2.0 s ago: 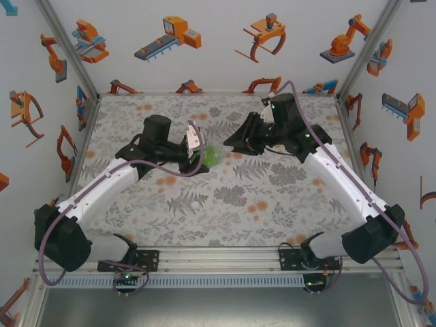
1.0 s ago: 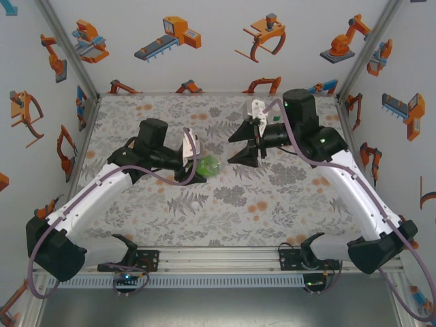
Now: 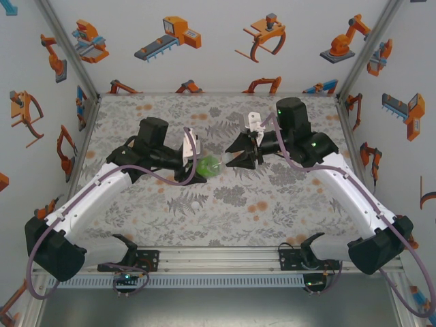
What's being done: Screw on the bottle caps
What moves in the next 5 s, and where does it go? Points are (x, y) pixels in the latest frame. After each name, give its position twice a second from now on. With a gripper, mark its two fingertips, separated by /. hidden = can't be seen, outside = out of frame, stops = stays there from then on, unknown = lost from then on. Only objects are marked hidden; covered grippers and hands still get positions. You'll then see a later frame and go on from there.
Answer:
green plastic bottle: (207, 167) (207, 167) (210, 161) (211, 157) (211, 153) (211, 153) (211, 153) (211, 153) (217, 149) (228, 142) (238, 136)
robot's left gripper: (211, 161)/(211, 175) (211, 161)/(211, 176) (212, 155)/(214, 169) (214, 150)/(216, 164) (213, 146)/(216, 160) (213, 146)/(216, 160) (214, 146)/(216, 160) (214, 146)/(217, 161) (212, 143)/(217, 163) (197, 140)/(207, 157) (171, 146)/(187, 151)
robot's right gripper: (225, 158)/(223, 146) (225, 158)/(223, 148) (225, 135)/(229, 133) (232, 127)/(237, 131) (227, 130)/(236, 136) (227, 130)/(235, 135) (227, 129)/(235, 134) (228, 129)/(234, 133) (230, 129)/(237, 132) (235, 118)/(243, 119) (238, 115)/(246, 115)

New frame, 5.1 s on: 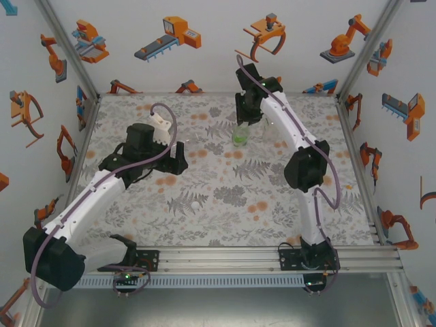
clear plastic bottle: (181, 145) (181, 145) (181, 145) (181, 145) (181, 145) (181, 145) (181, 145) (181, 145) (178, 139) (173, 128) (156, 106)
robot's left gripper: (171, 148)/(187, 153) (171, 150)/(187, 154) (172, 149)/(188, 154) (170, 133)/(187, 140) (178, 131)/(191, 143) (183, 125)/(192, 139) (182, 135)/(190, 147) (183, 139)/(189, 148) (181, 140)/(188, 148) (170, 124)/(180, 130) (149, 104)/(162, 111)
robot's right gripper: (239, 113)/(247, 113) (240, 112)/(248, 112) (238, 109)/(250, 108) (243, 99)/(256, 98) (255, 112)/(268, 112) (261, 125)/(274, 126) (261, 127)/(275, 128) (261, 127)/(275, 127) (258, 126)/(270, 126) (233, 139)/(244, 135) (206, 166)/(213, 158)

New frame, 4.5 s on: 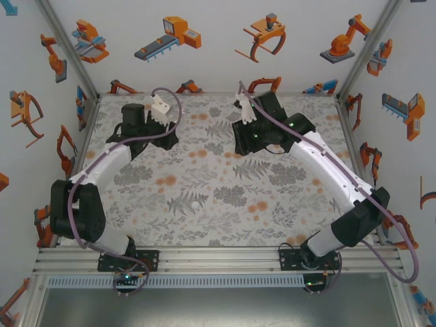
clear plastic bottle: (173, 128) (156, 106) (142, 102) (139, 105) (141, 108) (153, 117) (174, 125) (197, 127) (198, 124) stops
robot's left gripper: (170, 123)/(180, 130) (148, 104)/(162, 110) (134, 101)/(150, 108) (130, 106)/(147, 113) (130, 107)/(147, 114) (137, 111)/(152, 118) (172, 125)/(183, 132) (193, 125)/(203, 133) stops
robot's right gripper: (233, 139)/(243, 135) (206, 166)/(213, 158) (190, 194)/(195, 185) (183, 208)/(187, 197) (184, 207)/(186, 199) (190, 202)/(193, 195) (228, 188)/(234, 183) (238, 188)/(246, 185) (236, 184)/(246, 181) stops

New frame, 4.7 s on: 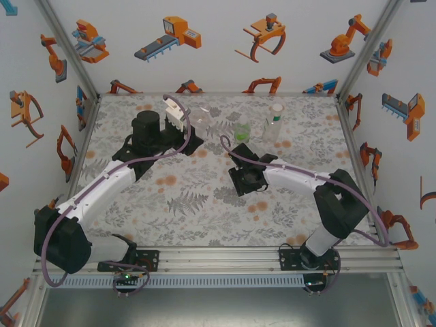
robot's right gripper: (235, 184)/(244, 181) (235, 186)/(244, 183) (237, 188)/(243, 186) (228, 183)/(232, 183) (232, 184)/(238, 184) (234, 182)/(240, 182) (234, 182)/(243, 181) (230, 187)/(239, 184) (230, 188)/(238, 185) stops

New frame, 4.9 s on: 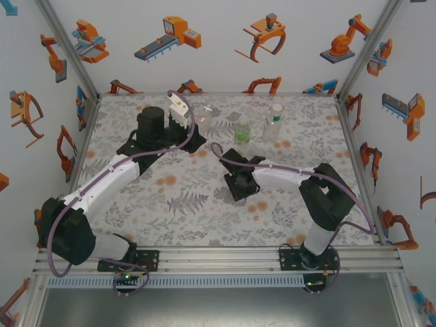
clear plastic bottle: (202, 122) (202, 122) (202, 122) (202, 122) (202, 122) (201, 128) (200, 136) (200, 143) (201, 147) (202, 151) (203, 154)
robot's left gripper: (196, 122)/(207, 129) (197, 122)/(207, 129) (197, 122)/(207, 129) (197, 122)/(207, 129) (197, 122)/(207, 129) (197, 122)/(207, 130) (199, 128)/(207, 140) (199, 138)/(203, 154) (200, 142)/(202, 160) (202, 144)/(203, 162) (203, 146)/(204, 164)
robot's right gripper: (232, 190)/(240, 187) (232, 190)/(240, 187) (232, 190)/(239, 187) (231, 190)/(239, 186) (230, 191)/(237, 186) (231, 189)/(237, 185) (240, 154)/(247, 153) (234, 136)/(239, 131) (232, 142)/(233, 133) (230, 141)/(231, 131) (228, 146)/(227, 136)

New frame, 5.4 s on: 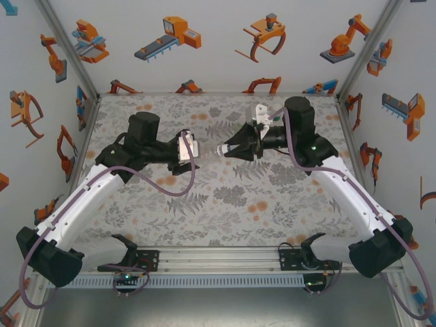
clear plastic bottle: (203, 155) (204, 156) (203, 159) (203, 159) (204, 160) (207, 161) (212, 161) (214, 159) (215, 158) (215, 160) (215, 163)
white and blue bottle cap: (225, 149) (224, 151) (223, 155) (222, 155) (222, 155) (225, 157) (229, 158) (233, 155) (235, 154) stops
robot's left gripper: (204, 146)/(205, 164) (204, 148)/(205, 166) (204, 152)/(205, 169) (206, 153)/(206, 170) (204, 151)/(206, 167) (204, 155)/(206, 170) (208, 155)/(210, 170) (214, 152)/(215, 168) (217, 151)/(218, 167) (218, 152)/(219, 168) (219, 154)/(219, 171)
robot's right gripper: (225, 147)/(224, 137) (222, 151)/(221, 141) (221, 157)/(220, 147) (222, 153)/(224, 144) (220, 140)/(225, 139) (227, 145)/(230, 152) (231, 145)/(235, 152) (230, 142)/(238, 154) (232, 128)/(246, 139) (244, 139)/(253, 130) (238, 159)/(240, 144)

